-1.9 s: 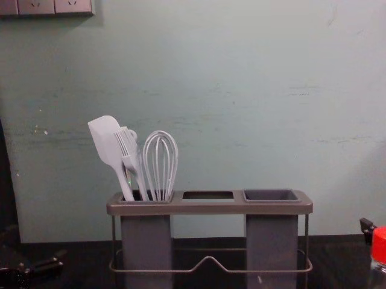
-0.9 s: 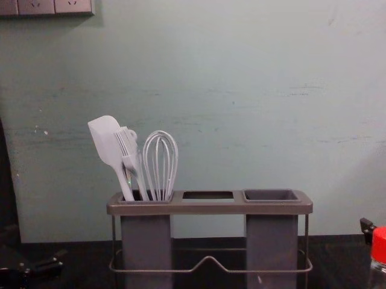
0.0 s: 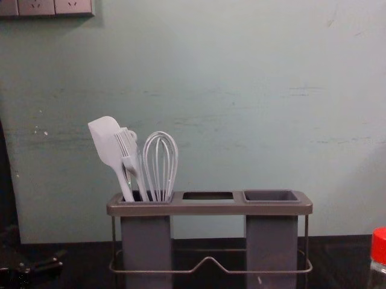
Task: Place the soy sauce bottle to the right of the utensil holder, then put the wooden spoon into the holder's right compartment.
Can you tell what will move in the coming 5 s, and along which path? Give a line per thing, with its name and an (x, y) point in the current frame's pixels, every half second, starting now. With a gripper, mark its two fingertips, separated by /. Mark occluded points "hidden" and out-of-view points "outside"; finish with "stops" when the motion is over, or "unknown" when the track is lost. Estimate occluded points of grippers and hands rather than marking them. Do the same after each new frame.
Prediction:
soy sauce bottle with red cap: (381, 265) (381, 265) (381, 265) (381, 265) (381, 265) (381, 265) (382, 265) (377, 256) (370, 246) (360, 239) (350, 240)
right gripper: outside outside outside outside (360, 255)/(383, 230) (348, 256)/(374, 230) (352, 252)/(368, 235) (348, 228)/(363, 216) (343, 200)/(357, 191) (334, 190)/(348, 183) (326, 183)/(346, 177)

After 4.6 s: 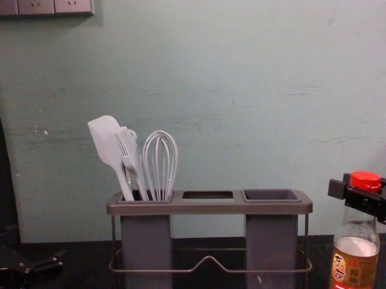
soy sauce bottle with red cap: (358, 238) (348, 241) (338, 244) (336, 246) stops
right gripper: (332, 188)/(347, 181) (325, 182)/(346, 176) (317, 176)/(344, 170) (309, 183)/(342, 173) (290, 232)/(326, 210) (286, 271)/(320, 255) (292, 287)/(323, 285) outside outside outside outside

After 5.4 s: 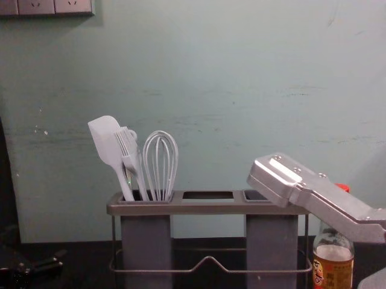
wooden spoon: hidden hidden hidden hidden (269, 268) (291, 230) (308, 180) (296, 149) (284, 118) (272, 103) (259, 112)
right gripper: outside outside outside outside (236, 278)/(281, 252) (246, 213)/(290, 193) (253, 136)/(297, 121) (248, 103)/(290, 90) (242, 71)/(284, 59) (234, 55)/(275, 45) (224, 64)/(262, 55)

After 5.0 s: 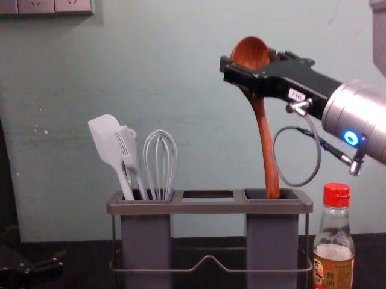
wooden spoon: (259, 112) (262, 154) (263, 171) (263, 185) (265, 186) stops
right gripper: (224, 64)/(262, 55) (227, 111)/(265, 102) (228, 132)/(265, 121) (228, 147)/(266, 136) (231, 140)/(274, 128) (233, 132)/(282, 120) (270, 201)/(321, 184) (315, 260)/(359, 243) (377, 278)/(385, 274) (374, 263)/(385, 259) (364, 243)/(385, 240)

